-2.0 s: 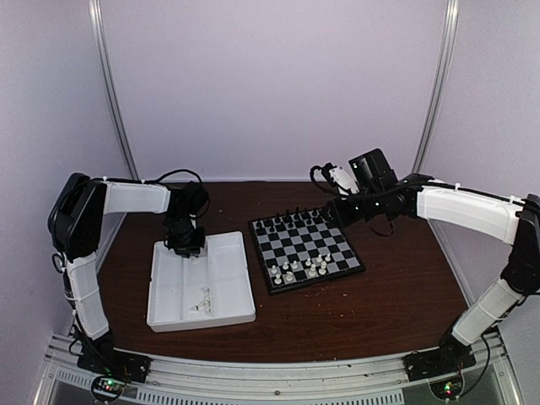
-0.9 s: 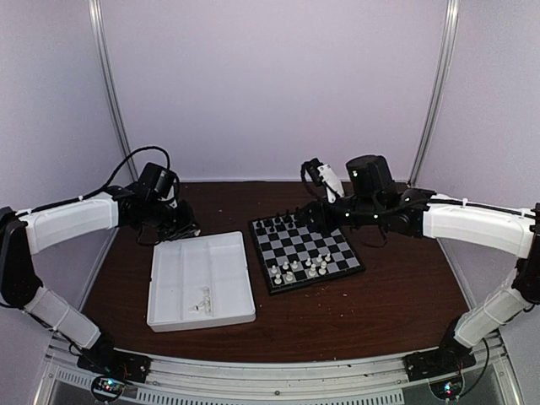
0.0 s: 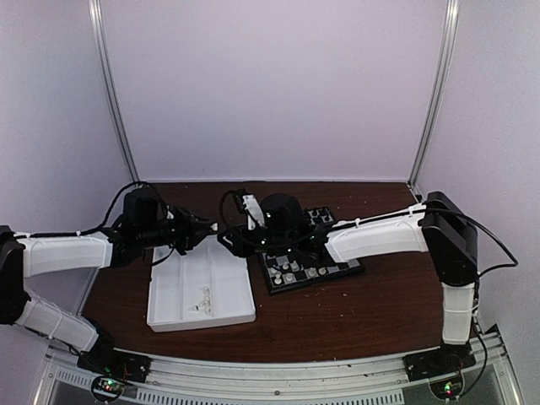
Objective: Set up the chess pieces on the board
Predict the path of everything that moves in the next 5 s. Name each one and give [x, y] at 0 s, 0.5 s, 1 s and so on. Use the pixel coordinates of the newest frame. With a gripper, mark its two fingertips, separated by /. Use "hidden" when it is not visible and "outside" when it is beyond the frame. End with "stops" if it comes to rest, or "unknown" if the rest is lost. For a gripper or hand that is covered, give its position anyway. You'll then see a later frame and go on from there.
white chess pawn: [213, 227] [215, 226] [213, 225] [213, 227] [213, 228] [216, 227] [259, 213] [319, 226] [341, 257] [342, 267] [342, 267]
robot's left gripper: [214, 228]/[214, 222] [215, 227]/[216, 222] [214, 227]/[214, 221] [212, 229]/[213, 223] [212, 231]/[213, 225] [212, 232]/[212, 226] [194, 216]/[202, 202] [179, 220]/[193, 214] [175, 226]/[190, 222] [177, 228]/[192, 225] [178, 229]/[193, 226]
robot's right gripper: [219, 238]/[227, 236] [213, 235]/[221, 233] [212, 231]/[218, 230] [213, 232]/[219, 231] [214, 232]/[218, 231] [215, 232]/[216, 232] [260, 218]/[261, 218] [328, 223]/[329, 223] [349, 256]/[350, 256] [346, 265]/[347, 264] [346, 264]/[347, 263]

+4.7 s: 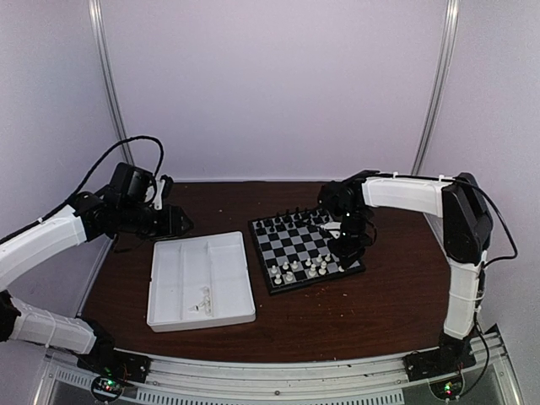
robot's left gripper: [178, 229]/[193, 226] [178, 229]/[193, 227] [178, 230]/[193, 228] [178, 230]/[193, 227] [178, 229]/[193, 227] [178, 228]/[193, 226] [180, 224]/[195, 223] [181, 229]/[196, 230] [183, 241]/[195, 242] [206, 267]/[211, 268] [203, 277]/[209, 279]
robot's right gripper: [346, 267]/[347, 266] [346, 265]/[347, 264] [347, 264]/[347, 263] [345, 262]/[346, 261] [343, 263]/[349, 258] [340, 239]/[355, 230] [325, 195]/[346, 186] [316, 188]/[345, 181] [313, 187]/[342, 183] stops

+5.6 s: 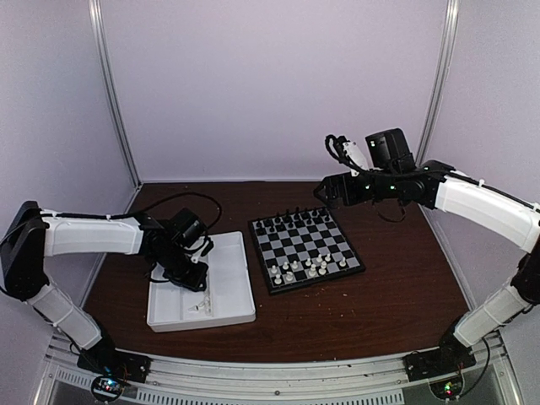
white chess rook: [205, 290] [205, 290] [205, 290] hidden hidden hidden hidden hidden hidden hidden [229, 285]
robot's left gripper: [198, 286]/[205, 288] [201, 291]/[208, 293] [201, 283]/[203, 284] [204, 256]/[206, 257] [232, 255]/[234, 256] [245, 272]/[247, 273] [240, 271]/[243, 273] [230, 281]/[232, 283] [223, 285]/[229, 287] [213, 263]/[225, 267] [162, 249]/[174, 249]
robot's right gripper: [315, 193]/[342, 187] [315, 193]/[342, 187] [314, 193]/[342, 187] [313, 193]/[340, 186] [315, 196]/[343, 190] [316, 200]/[342, 196] [313, 202]/[338, 198] [301, 216]/[326, 208] [293, 257]/[317, 241] [273, 268]/[293, 253] [236, 282]/[251, 268]

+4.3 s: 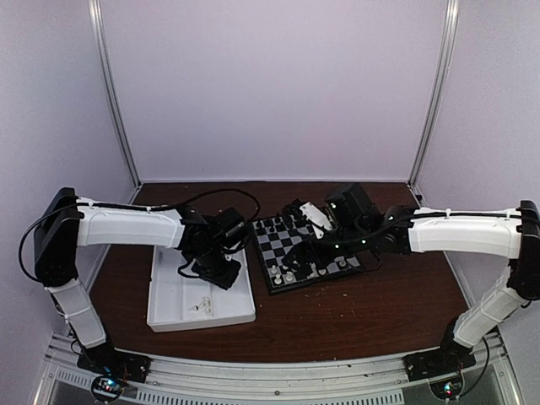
white chess rook: hidden [229, 285] [229, 285] hidden hidden hidden hidden hidden hidden [352, 258] [350, 261]
robot's left gripper: [220, 280]/[231, 284] [176, 248]/[188, 249] [158, 250]/[170, 249] [159, 254]/[171, 253] [160, 255]/[172, 254] [159, 254]/[171, 254] [159, 254]/[171, 253] [160, 256]/[172, 255] [163, 259]/[174, 259] stops
robot's right gripper: [283, 263]/[304, 248] [246, 278]/[263, 263] [232, 284]/[243, 274] [228, 284]/[239, 274] [226, 285]/[234, 278] [227, 285]/[230, 282] [228, 272]/[230, 270] [273, 219]/[275, 218] [352, 232]/[355, 232] [354, 251]/[356, 250] [352, 257]/[355, 257]

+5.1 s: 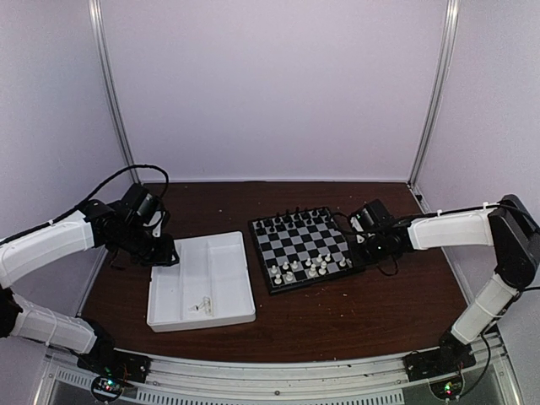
white chess knight: [207, 302] [207, 302] [207, 302] [207, 302] [207, 302] [207, 302] [207, 302] [207, 302] [207, 302] [220, 298] [233, 294]
robot's left gripper: [167, 261]/[178, 260] [167, 261]/[178, 260] [167, 261]/[178, 260] [169, 264]/[180, 264] [174, 275]/[184, 275] [195, 290]/[201, 291] [203, 297]/[209, 298] [203, 302]/[209, 303] [202, 300]/[205, 301] [209, 273]/[212, 274] [228, 284]/[231, 284]
robot's right gripper: [352, 257]/[355, 257] [353, 258]/[355, 258] [351, 255]/[360, 253] [353, 235]/[365, 233] [342, 241]/[353, 238] [333, 233]/[344, 230] stops

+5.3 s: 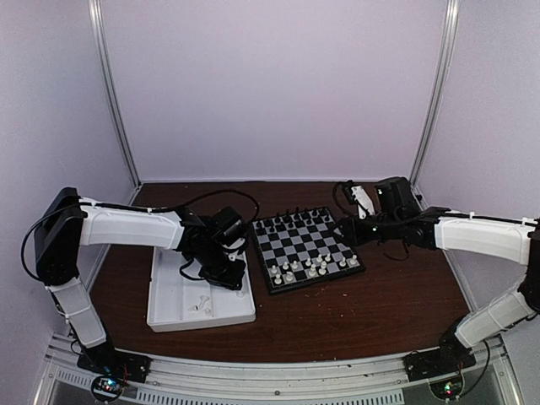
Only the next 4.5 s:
robot's left gripper: [234, 286]/[241, 288] [225, 268]/[239, 273] [185, 252]/[201, 255] [165, 251]/[182, 252] [154, 257]/[175, 259] [147, 258]/[169, 257] [148, 261]/[170, 260] stops
robot's right gripper: [329, 231]/[341, 228] [325, 233]/[339, 229] [304, 227]/[319, 222] [259, 259]/[274, 244] [240, 276]/[253, 260] [234, 292]/[247, 277] [232, 292]/[243, 280] [235, 292]/[241, 284] [236, 293]/[241, 287] [237, 293]/[239, 290]

